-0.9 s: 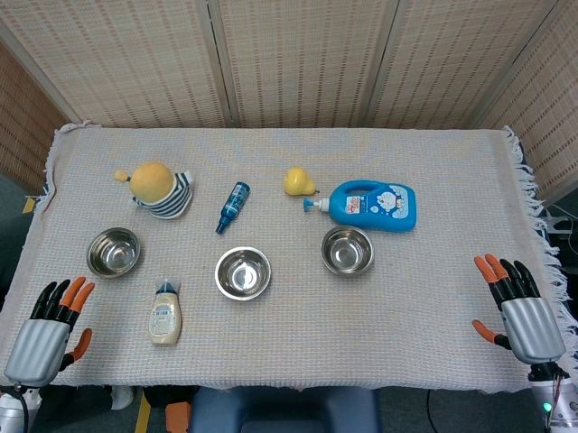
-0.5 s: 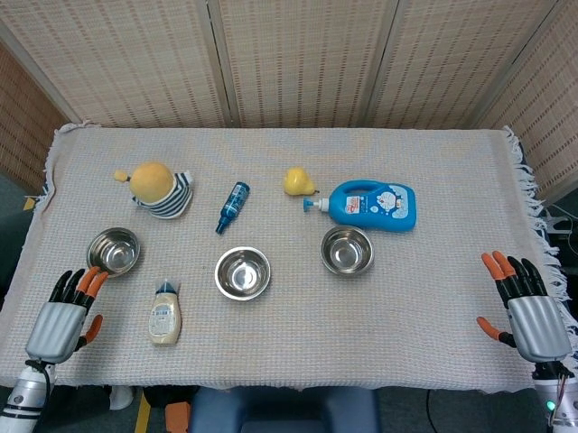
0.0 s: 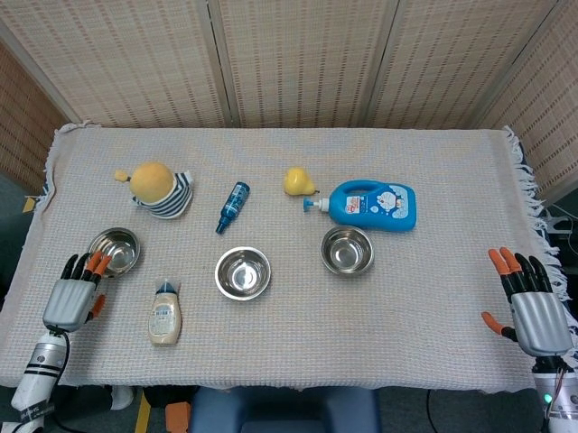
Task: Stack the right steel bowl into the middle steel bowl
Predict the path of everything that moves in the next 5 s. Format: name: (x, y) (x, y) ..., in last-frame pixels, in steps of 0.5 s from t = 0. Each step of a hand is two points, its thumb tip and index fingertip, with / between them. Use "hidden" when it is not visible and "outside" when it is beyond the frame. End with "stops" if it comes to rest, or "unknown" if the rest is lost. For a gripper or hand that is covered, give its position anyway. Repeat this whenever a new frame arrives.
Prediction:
steel bowl: (114, 252) (114, 252) (123, 249) (180, 248) (256, 270) (247, 271) (242, 277) stops
steel bowl: (347, 251) (347, 251) (347, 251) (347, 251) (347, 251) (347, 251) (347, 251) (347, 251) (347, 252) (319, 256) (257, 270)
left robot hand: (103, 295)/(110, 256) (102, 285)/(104, 263) (115, 269)/(116, 258) (166, 269)/(170, 257) (240, 289)/(247, 276) (230, 290)/(244, 272) (200, 308)/(219, 273) (174, 300)/(191, 262) (163, 295)/(178, 256) (151, 291)/(163, 252) (128, 287)/(137, 245)
right robot hand: (482, 313)/(490, 250) (481, 312)/(489, 249) (478, 314)/(485, 251) (479, 316)/(485, 252) (482, 316)/(491, 252) (478, 318)/(483, 253) (424, 310)/(408, 252) (370, 290)/(356, 261) (354, 279)/(347, 265) (328, 284)/(323, 272) (274, 295)/(262, 278)

